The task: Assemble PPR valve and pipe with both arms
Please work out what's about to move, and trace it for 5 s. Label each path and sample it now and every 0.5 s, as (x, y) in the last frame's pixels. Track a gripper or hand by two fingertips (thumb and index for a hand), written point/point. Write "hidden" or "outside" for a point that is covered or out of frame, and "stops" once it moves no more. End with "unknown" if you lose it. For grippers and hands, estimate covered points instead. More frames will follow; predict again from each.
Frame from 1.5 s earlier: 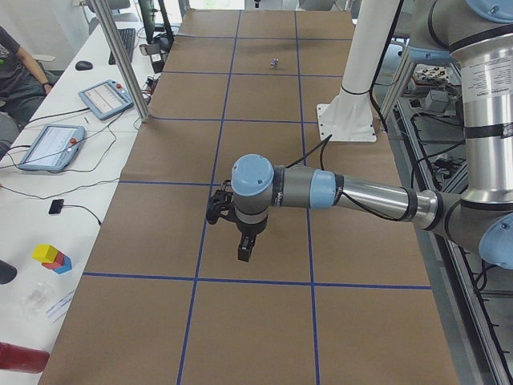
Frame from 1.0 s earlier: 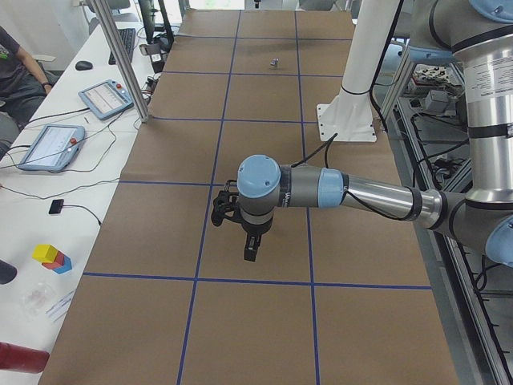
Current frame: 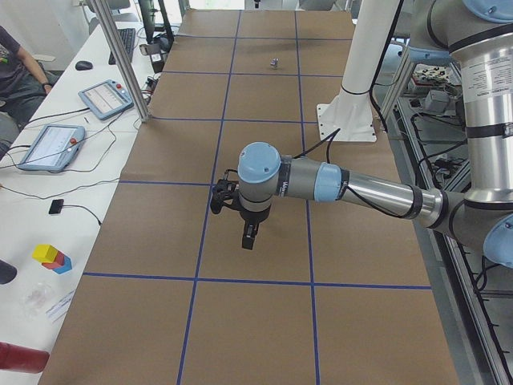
white and brass PPR valve: hidden hidden (261, 212) (261, 212) (261, 212) (261, 212) (260, 207) (260, 200) (259, 193) (250, 167) (239, 135)
robot's left gripper: (249, 244)/(255, 217) (249, 221)/(254, 197) (252, 213)/(257, 192) (252, 213)/(258, 195) (255, 214)/(259, 199) (257, 214)/(260, 203) (258, 214)/(260, 204) (261, 210)/(262, 203) (257, 191)/(258, 184) (247, 152)/(248, 145) (237, 121)/(238, 116)

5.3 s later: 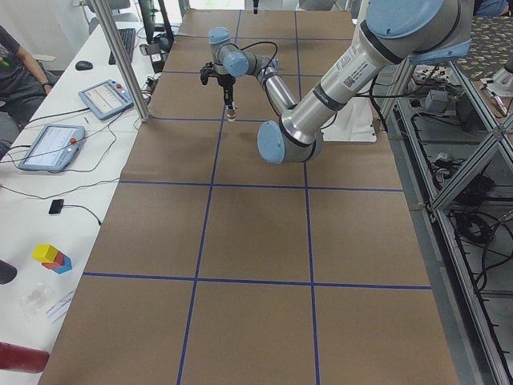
robot's left gripper: (231, 110)/(232, 105) (227, 103)/(228, 99) (227, 106)/(227, 102) (227, 108)/(228, 104) (228, 110)/(229, 105) (228, 110)/(229, 106) (229, 112)/(230, 104) (226, 107)/(228, 95) (236, 117)/(238, 102) (240, 120)/(241, 104) (240, 120)/(241, 105)
robot's right gripper: (258, 15)/(257, 10) (258, 15)/(258, 10) (257, 15)/(258, 10) (257, 15)/(258, 10) (257, 15)/(258, 10) (257, 15)/(258, 10) (257, 15)/(258, 10) (257, 21)/(258, 15) (262, 39)/(263, 34) (273, 54)/(274, 48) (277, 60)/(278, 54)

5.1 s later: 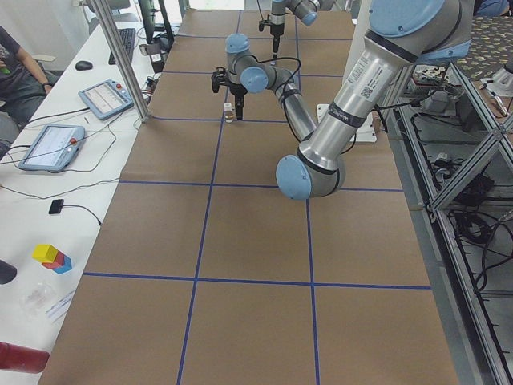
robot's left gripper: (240, 120)/(241, 105) (239, 121)/(241, 106) (240, 121)/(241, 105) (240, 121)/(241, 106) (238, 121)/(240, 105) (241, 135)/(245, 119) (239, 148)/(246, 133) (238, 158)/(245, 142) stops
robot's right gripper: (277, 61)/(278, 54) (277, 64)/(278, 57) (277, 66)/(278, 60) (277, 66)/(277, 63) (273, 65)/(274, 62) (251, 73)/(253, 71) (237, 84)/(239, 81) (228, 92)/(231, 89) (223, 99)/(226, 97) stops

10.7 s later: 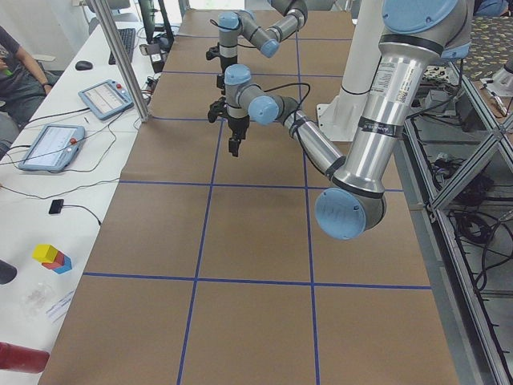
human hand on the right: (46, 90)/(50, 94) (46, 90)/(50, 94) (46, 90)/(50, 94) (46, 90)/(50, 94) (38, 85)/(43, 90) (29, 80)/(36, 86) (23, 77)/(31, 83) outside outside outside outside
robot's left gripper: (235, 156)/(243, 140) (239, 157)/(247, 141) (234, 179)/(245, 162) (232, 198)/(245, 180) (230, 205)/(244, 187) (232, 211)/(245, 191) (232, 238)/(241, 213) (225, 257)/(237, 231) (226, 260)/(238, 234) stops
robot's right gripper: (226, 97)/(237, 89) (239, 73)/(247, 66) (245, 48)/(249, 41) (254, 23)/(255, 17) (259, 16)/(259, 10) (259, 11)/(259, 4) (257, 10)/(257, 3) stops

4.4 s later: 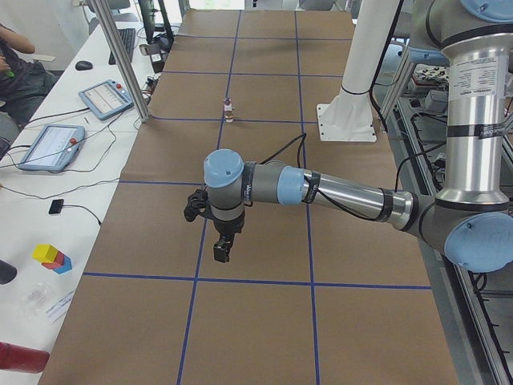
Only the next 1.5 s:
human hand on the left: (6, 62)/(10, 68) (7, 60)/(14, 66) (9, 59)/(17, 63) (10, 58)/(19, 62)
robot's left gripper: (225, 259)/(237, 233) (225, 259)/(238, 234) (227, 268)/(241, 242) (230, 270)/(241, 243)

